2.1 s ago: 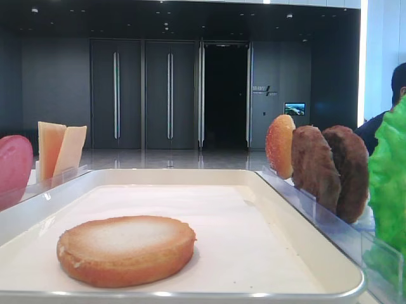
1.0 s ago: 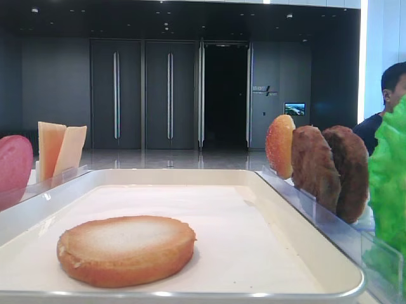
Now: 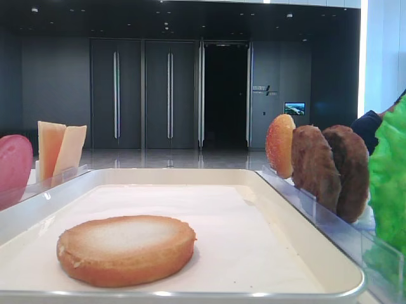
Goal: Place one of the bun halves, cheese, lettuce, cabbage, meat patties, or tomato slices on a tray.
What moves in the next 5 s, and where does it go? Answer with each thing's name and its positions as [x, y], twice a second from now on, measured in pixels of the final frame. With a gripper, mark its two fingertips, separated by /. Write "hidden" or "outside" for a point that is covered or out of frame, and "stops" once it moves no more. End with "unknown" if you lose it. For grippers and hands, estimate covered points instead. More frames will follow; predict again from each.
green lettuce leaf: [397, 179] [397, 179] [397, 179] [397, 179] [397, 179] [397, 179] [397, 178] [397, 161] [382, 110] [293, 49] [182, 65]
black robot gripper: outside outside outside outside outside [393, 88]/[405, 90] [393, 95]/[405, 98] outside outside outside outside

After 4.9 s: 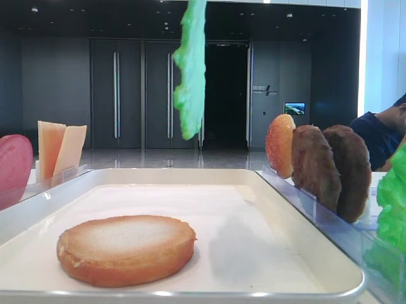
green lettuce leaf: [191, 58] [133, 100] [75, 141] [58, 166] [88, 186] [105, 201] [120, 222] [129, 234] stops
black robot gripper: outside outside [77, 88]/[87, 101] [89, 98]/[99, 113] [122, 119]/[131, 133] [143, 133]/[161, 146] [162, 143]/[215, 158] [173, 126]/[245, 140] [186, 49]/[252, 61] [230, 43]/[287, 51] [328, 30]/[378, 35]

